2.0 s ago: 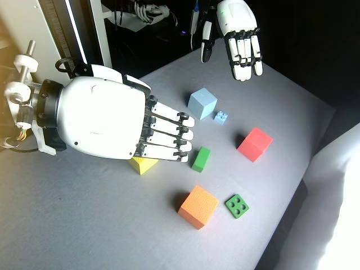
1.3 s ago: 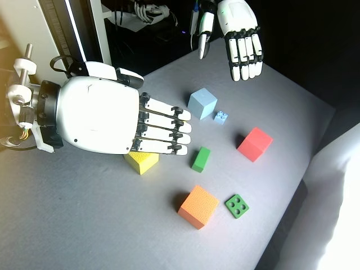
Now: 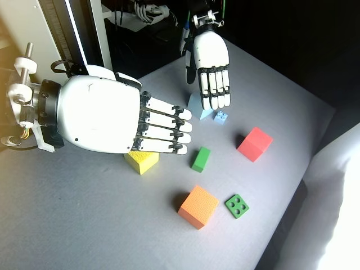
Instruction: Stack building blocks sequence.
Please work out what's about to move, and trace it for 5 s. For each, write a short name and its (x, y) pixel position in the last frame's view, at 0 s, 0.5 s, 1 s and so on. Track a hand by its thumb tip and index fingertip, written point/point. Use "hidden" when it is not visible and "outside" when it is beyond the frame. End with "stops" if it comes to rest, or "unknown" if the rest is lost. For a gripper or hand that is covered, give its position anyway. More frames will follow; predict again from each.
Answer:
light blue cube: (202, 103) (202, 103) (202, 103) (202, 103) (203, 104) (202, 104) (202, 103) (211, 107) (225, 114) (238, 122) (249, 127)
small blue studded brick: (221, 118) (221, 118) (221, 118) (221, 118) (220, 116) (232, 112) (252, 108) (252, 108) hidden hidden (252, 108)
left robot hand: (140, 91)/(192, 115) (141, 89)/(191, 115) (142, 88)/(191, 115) (142, 86)/(192, 115) (143, 86)/(192, 115) (142, 87)/(192, 115) (142, 87)/(191, 115) (142, 86)/(192, 114) (142, 84)/(192, 112) (143, 80)/(192, 110) (143, 78)/(192, 108)
right robot hand: (190, 84)/(206, 110) (191, 88)/(209, 114) (193, 91)/(212, 118) (195, 94)/(215, 121) (197, 96)/(214, 121) (197, 96)/(210, 118) (198, 95)/(209, 116) (208, 97)/(220, 121) (222, 103)/(235, 129) (235, 110)/(248, 137) (246, 115)/(260, 142)

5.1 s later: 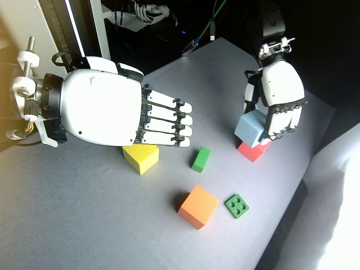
light blue cube: (251, 128) (260, 131) (264, 132) stops
left robot hand: (143, 78)/(192, 108) (143, 78)/(192, 108) (143, 78)/(192, 108) (142, 79)/(193, 107) (143, 77)/(196, 110) (139, 93)/(191, 125) (130, 123)/(179, 148) (118, 125)/(170, 145) (121, 123)/(174, 147) (126, 122)/(179, 151) (125, 126)/(177, 151)
right robot hand: (248, 116)/(262, 143) (256, 119)/(270, 147) (260, 121)/(274, 147) (244, 122)/(281, 154) (227, 118)/(284, 156) (218, 108)/(273, 144) (208, 95)/(255, 127) (192, 74)/(212, 99) (186, 66)/(195, 91) (183, 63)/(187, 88) (183, 64)/(188, 89)

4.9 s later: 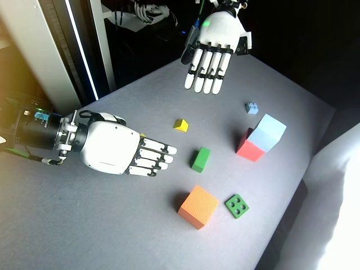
large yellow cube: (141, 155) (141, 155) (139, 151) (135, 147) hidden hidden hidden hidden (208, 195) (206, 197) (203, 199)
left robot hand: (125, 125)/(177, 151) (125, 132)/(178, 153) (121, 137)/(170, 151) (124, 140)/(163, 149) (152, 143)/(193, 152) (179, 145)/(222, 155) (199, 167)/(244, 176) (202, 181)/(246, 193) (197, 179)/(237, 204) (196, 181)/(234, 205) (194, 182)/(231, 205)

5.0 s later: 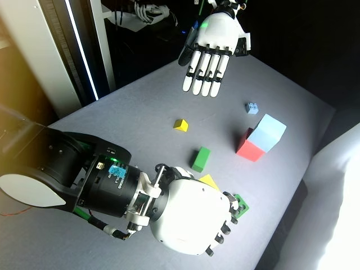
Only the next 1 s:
large yellow cube: (203, 199) (212, 199) (213, 199)
left robot hand: (194, 182)/(231, 205) (216, 162)/(261, 222) (211, 136)/(269, 216)

